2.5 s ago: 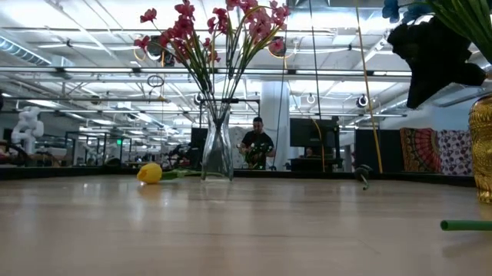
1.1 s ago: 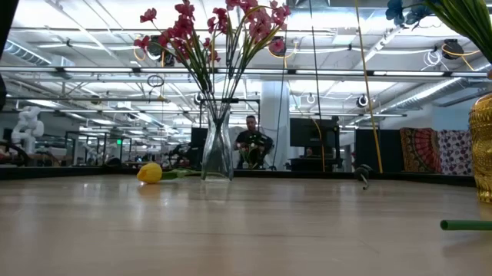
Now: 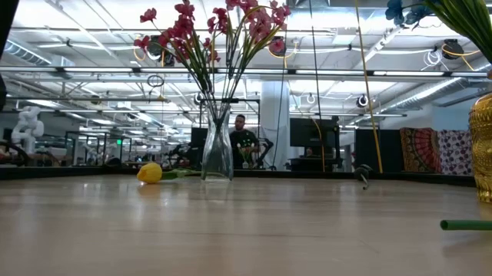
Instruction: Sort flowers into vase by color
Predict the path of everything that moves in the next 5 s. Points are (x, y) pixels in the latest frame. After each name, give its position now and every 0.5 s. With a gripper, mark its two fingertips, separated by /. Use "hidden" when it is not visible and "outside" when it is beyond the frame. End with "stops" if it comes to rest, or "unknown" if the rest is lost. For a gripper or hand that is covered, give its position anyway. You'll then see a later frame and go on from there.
robot's right gripper: outside outside outside outside outside outside outside outside outside outside (480, 33)/(479, 34)

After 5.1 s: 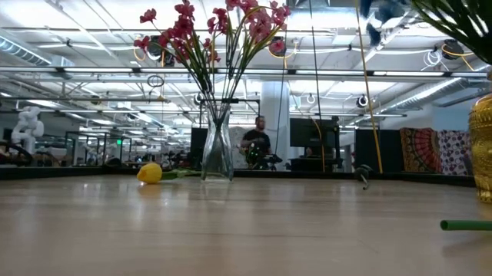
bunch of blue flowers: (458, 23) (475, 14) (466, 15) stops
robot's left gripper: outside outside outside outside (92, 84)/(104, 79) outside outside outside outside (160, 12)/(161, 11) outside
robot's right gripper: (484, 41)/(481, 43) outside outside outside outside outside outside outside outside outside outside

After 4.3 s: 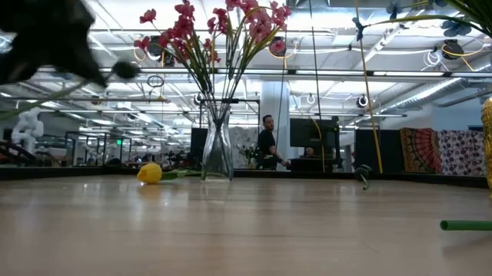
bunch of blue flowers: (466, 15) (466, 15) (466, 15) (466, 15) (466, 15) (468, 15) (462, 16) (460, 20) (458, 23) stops
robot's left gripper: (106, 86)/(107, 85) outside outside outside outside outside outside outside outside outside outside

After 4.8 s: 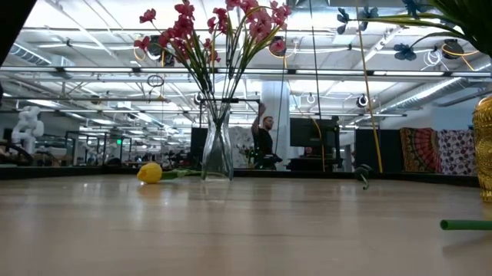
bunch of blue flowers: (457, 24) (459, 25) (462, 27) (464, 28) (464, 28) (464, 28) (465, 28) (464, 30) (463, 32) stops

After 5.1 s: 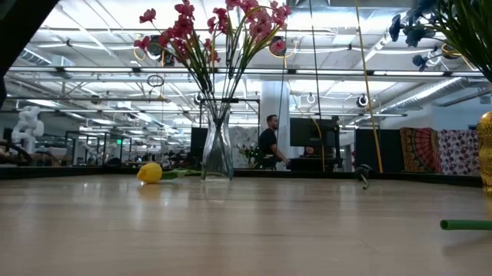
amber glass vase: (490, 151) (489, 149) (486, 147) (480, 146) (469, 146) (460, 145) (454, 145) stops
bunch of blue flowers: (464, 34) (462, 36) (456, 39) (449, 42) (440, 44) (433, 44) (428, 44) stops
single blue flower stem: hidden hidden hidden hidden hidden hidden (434, 28) (434, 40) (434, 45) stops
robot's left gripper: outside outside outside outside outside outside outside outside outside outside (380, 17)/outside
robot's right gripper: outside outside outside outside (474, 94)/(473, 101) (468, 90)/(464, 98) (466, 87)/(463, 97) (467, 84)/(464, 95) (469, 85)/(463, 95) outside outside

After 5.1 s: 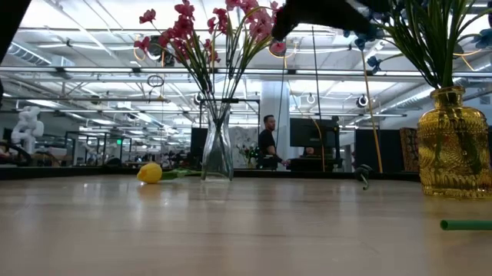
tulip with thick green stem: (469, 225) (469, 225) (469, 225) (469, 225) (469, 225) (469, 225) (469, 225) hidden hidden (427, 51) (371, 34)
robot's left gripper: (369, 27)/(385, 8) (310, 63)/(313, 59) (212, 61)/(212, 60) (176, 59)/(176, 58) (179, 58)/(178, 58) (184, 60)/(183, 60) (186, 57)/(186, 56) (202, 31)/(202, 31) (213, 13)/(212, 12) outside (198, 3)/outside
robot's right gripper: outside outside outside outside outside outside outside outside outside outside (347, 47)/(347, 47)

